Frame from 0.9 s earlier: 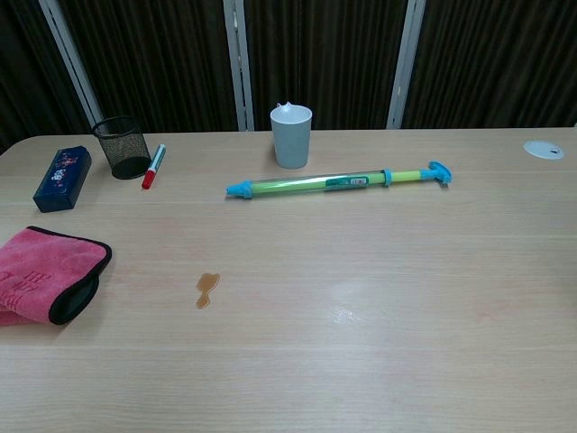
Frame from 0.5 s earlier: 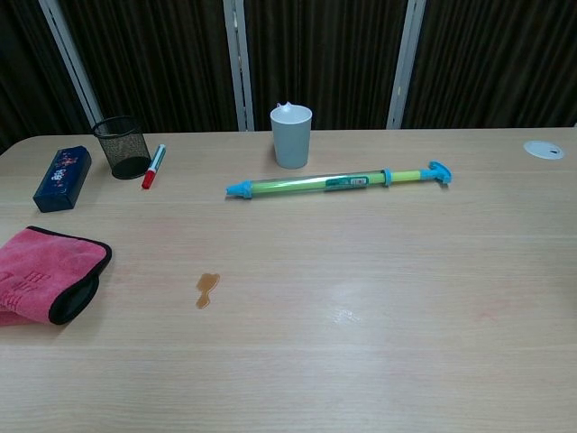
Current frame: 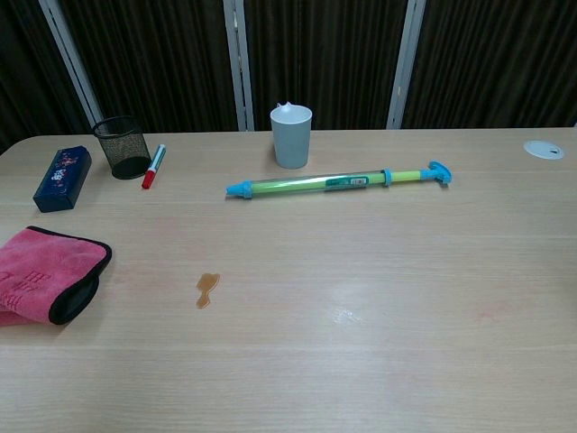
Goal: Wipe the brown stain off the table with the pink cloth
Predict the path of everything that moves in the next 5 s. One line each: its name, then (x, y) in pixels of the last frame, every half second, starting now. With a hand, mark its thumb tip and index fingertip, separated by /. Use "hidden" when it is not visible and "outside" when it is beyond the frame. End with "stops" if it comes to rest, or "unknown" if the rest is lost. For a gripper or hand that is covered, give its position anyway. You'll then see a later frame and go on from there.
pink cloth with black trim: (47, 275) (47, 275) (49, 275) (60, 273) (135, 246) (229, 259) (239, 294) (147, 273) (89, 258) (150, 282) (261, 311)
left robot hand: outside outside (5, 265)/(56, 227) (22, 270)/(65, 234) (105, 247)/(138, 213) (205, 257)/(234, 224) (213, 290)/(243, 258) (122, 270)/(155, 240) (64, 254)/(98, 225) (126, 277)/(160, 247) (237, 304)/(270, 271)

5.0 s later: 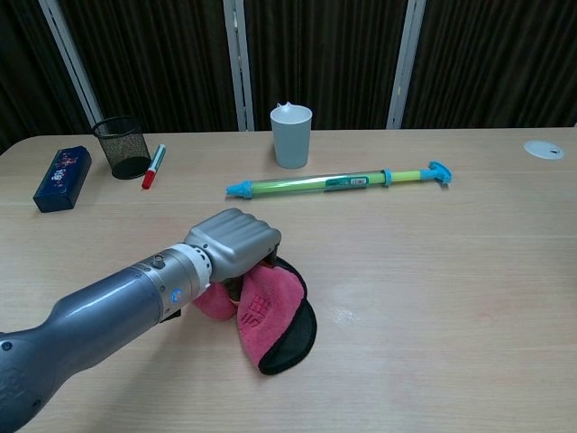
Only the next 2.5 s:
pink cloth with black trim: (261, 311) (233, 280) (157, 162) (65, 192) (87, 250) (87, 250)
left robot hand: (237, 304)/(270, 271) (210, 272)/(241, 241) (133, 160)/(144, 122) (19, 166)/(37, 126) (0, 131)/(24, 96) outside

